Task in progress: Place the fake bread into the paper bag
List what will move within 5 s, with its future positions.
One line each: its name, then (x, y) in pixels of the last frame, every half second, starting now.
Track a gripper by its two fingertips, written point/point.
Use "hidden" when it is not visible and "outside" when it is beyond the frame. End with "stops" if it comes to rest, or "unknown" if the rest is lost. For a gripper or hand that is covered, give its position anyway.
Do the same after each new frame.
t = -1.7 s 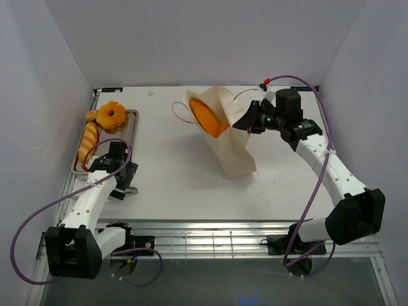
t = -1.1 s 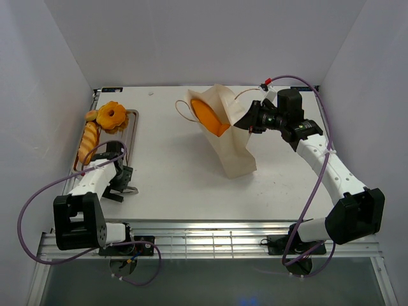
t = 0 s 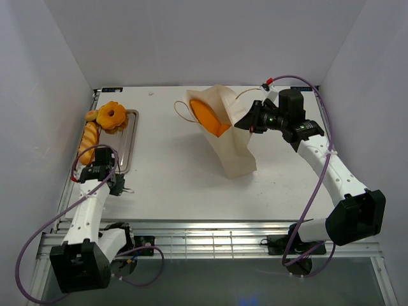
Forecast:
metal tongs: (110, 179) (130, 160) (143, 150) (149, 149) (147, 149) (138, 148) (128, 146) (125, 148) (139, 154) (153, 161) (166, 167)
robot's left gripper: (121, 189)/(121, 189) (145, 170)/(146, 170) (154, 158)/(157, 156) (159, 165)/(162, 162) (154, 162)/(158, 157) (149, 151)/(151, 148) (127, 146)/(129, 142) (122, 153)/(126, 145) (126, 156)/(128, 152) (142, 167)/(143, 163) (149, 168)/(150, 164)

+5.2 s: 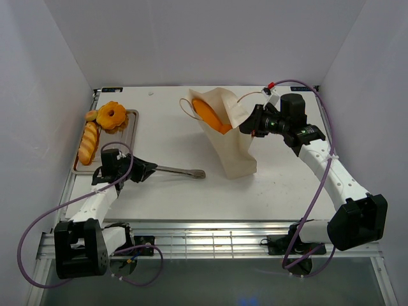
metal tongs: (174, 170) (171, 197) (171, 203) (171, 203) (171, 203) (172, 203) (185, 185) (192, 170) (192, 170) (192, 171) (191, 178)
robot's left gripper: (154, 170)/(156, 166) (153, 190)/(157, 182) (146, 185)/(154, 173) (157, 180)/(166, 173) (164, 204)/(171, 198) (168, 213)/(177, 207) (182, 192)/(191, 185) (178, 167)/(189, 159) (165, 145)/(165, 145) (176, 136)/(176, 136) (170, 157)/(170, 157)

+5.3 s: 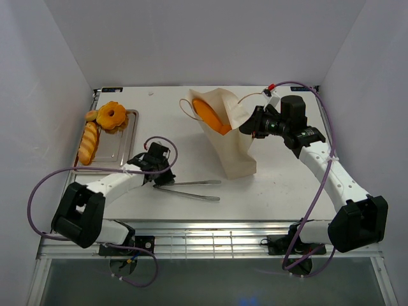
metal tongs: (189, 189) (189, 201) (189, 201) (189, 201) (188, 199) (182, 192) (178, 187) (177, 187) (177, 187) (175, 186) (171, 184)
robot's left gripper: (173, 180)/(173, 180) (169, 184)/(172, 182) (180, 185)/(188, 186) (189, 188)/(199, 192) (189, 188)/(200, 193) (176, 177)/(178, 177) (160, 167)/(171, 164) (163, 176)/(182, 171) (166, 195)/(186, 193) (165, 193)/(182, 189) (169, 188)/(173, 186)

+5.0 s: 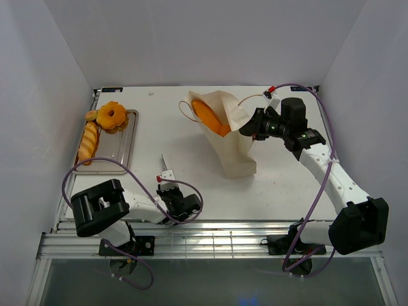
metal tongs: (171, 184) (167, 165) (158, 141) (146, 136) (134, 132) (132, 131) (131, 130) (131, 129) (129, 129) (127, 127) (125, 124)
robot's left gripper: (169, 188)/(173, 187) (164, 165)/(167, 164) (155, 142)/(159, 143) (136, 138)/(140, 139) (128, 133)/(135, 134) (129, 135)/(137, 137) (128, 133)/(137, 135) (126, 131)/(136, 134) (124, 130)/(134, 133) (126, 132)/(131, 134) (124, 126)/(128, 126)

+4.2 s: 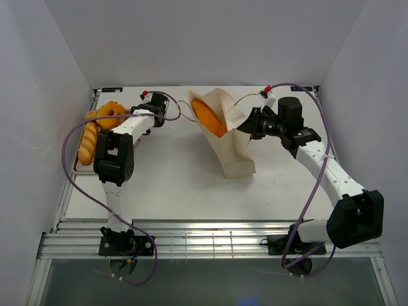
metal tongs: (128, 129) (126, 126) (124, 123) (118, 131) (98, 137) (98, 147) (102, 155) (102, 156) (102, 153) (102, 150) (103, 148)
ring-shaped bread: (111, 115) (113, 117) (115, 119) stops
robot's left gripper: (125, 131)/(132, 133) (126, 132)/(130, 133) (125, 123)/(129, 123) (129, 134)/(133, 133) (110, 139)/(112, 136) (111, 149)/(112, 146) (111, 157)/(111, 151) (108, 159)/(108, 152) (108, 158)/(109, 150) (107, 153)/(107, 145) (109, 152)/(110, 143)

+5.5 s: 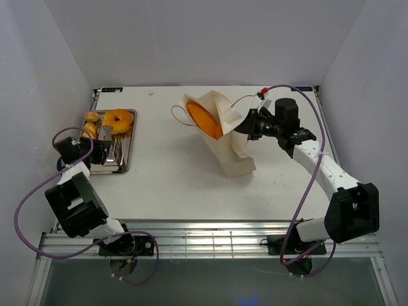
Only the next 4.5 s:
metal tongs: (103, 147) (103, 146) (103, 144) (110, 135) (118, 126) (127, 131) (135, 135) (136, 138) stops
robot's left gripper: (110, 151)/(111, 142) (110, 149)/(111, 141) (106, 147)/(109, 140) (111, 138)/(116, 132) (124, 128)/(129, 127) (133, 134)/(138, 135) (131, 133)/(138, 135) (133, 143)/(140, 146) stops

